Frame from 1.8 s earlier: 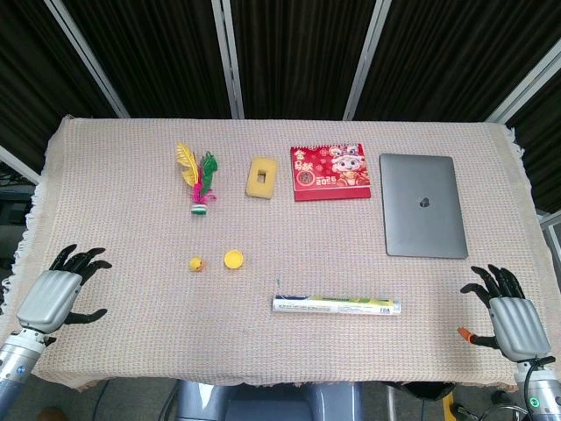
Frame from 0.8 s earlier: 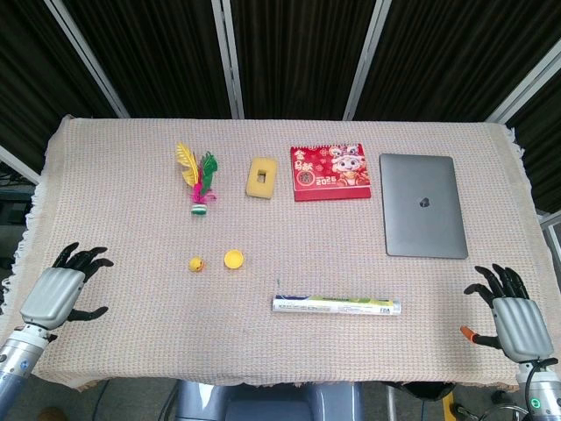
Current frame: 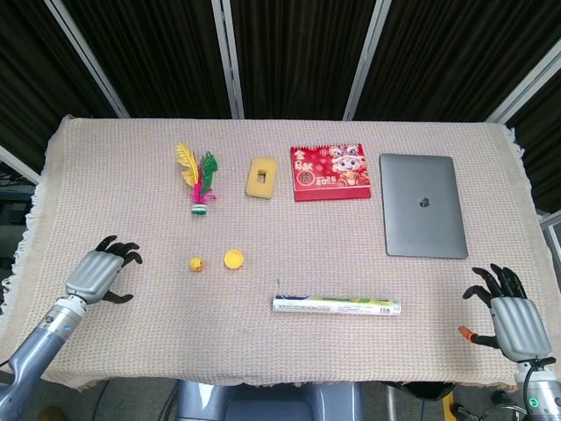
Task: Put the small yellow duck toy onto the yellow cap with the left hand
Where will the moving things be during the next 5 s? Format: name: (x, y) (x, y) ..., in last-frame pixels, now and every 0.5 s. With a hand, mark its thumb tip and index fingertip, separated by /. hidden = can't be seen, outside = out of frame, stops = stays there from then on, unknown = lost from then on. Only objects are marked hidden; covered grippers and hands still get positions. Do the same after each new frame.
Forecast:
left robot hand: (132, 296)/(141, 262) (153, 291)/(161, 260) (164, 284)/(171, 259) (174, 276)/(180, 254) (185, 271)/(191, 250) (191, 274)/(197, 255) (188, 275)/(192, 257) (191, 274)/(195, 256) stops

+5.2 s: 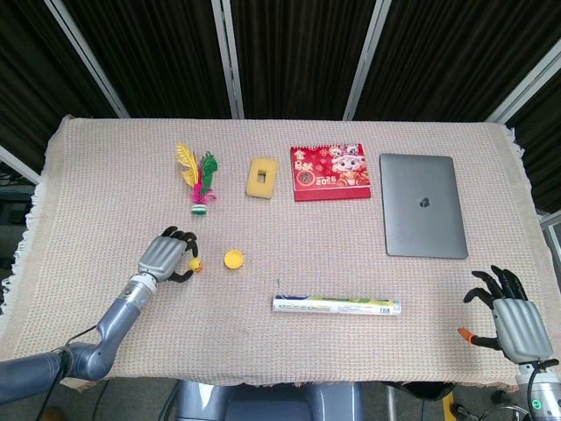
small yellow duck toy: (195, 264) (188, 249) (208, 251) (222, 254) (226, 259) (231, 261) (229, 262) (231, 258) stops
left robot hand: (192, 271)/(195, 256) (186, 256)/(188, 240) (205, 258)/(209, 242) (219, 261)/(222, 246) (223, 266)/(225, 251) (227, 268)/(231, 252) (227, 268)/(229, 253) (229, 264)/(231, 249) (229, 267)/(231, 247) (224, 268)/(232, 231) (178, 247)/(184, 212)

